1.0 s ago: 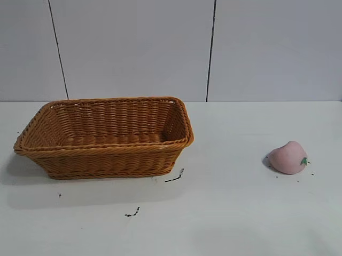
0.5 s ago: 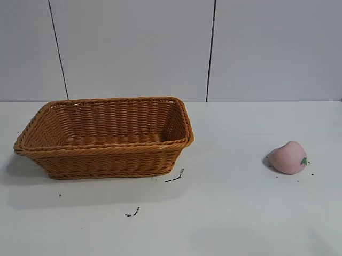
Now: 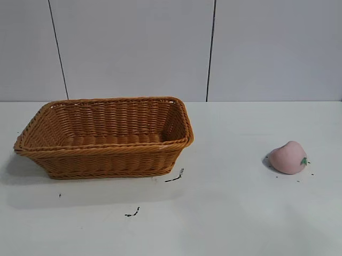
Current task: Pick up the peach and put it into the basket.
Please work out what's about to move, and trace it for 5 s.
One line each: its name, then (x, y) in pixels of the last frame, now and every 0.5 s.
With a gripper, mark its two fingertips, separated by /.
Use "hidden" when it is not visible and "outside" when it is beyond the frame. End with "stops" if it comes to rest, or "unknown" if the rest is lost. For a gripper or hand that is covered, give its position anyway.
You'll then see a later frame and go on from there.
pink peach: (288, 158) (288, 158) (288, 158) (288, 158) (289, 150) (291, 119) (278, 67) (213, 27) (140, 52) (116, 92) (113, 116)
black robot gripper: outside outside (283, 114)/(339, 114) (268, 148)/(318, 147) (266, 155)/(309, 153) (279, 123)/(304, 120) (269, 71)/(289, 66) (205, 29)/(225, 25) (133, 56)/(151, 50) (103, 77)/(129, 72) (90, 68)/(129, 63)

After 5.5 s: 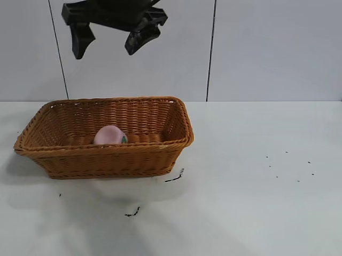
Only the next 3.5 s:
black robot gripper: (78, 59)/(130, 54) (183, 52)/(228, 52) (244, 55)/(289, 57) (262, 39)/(310, 43) (273, 3)/(325, 9) outside outside outside

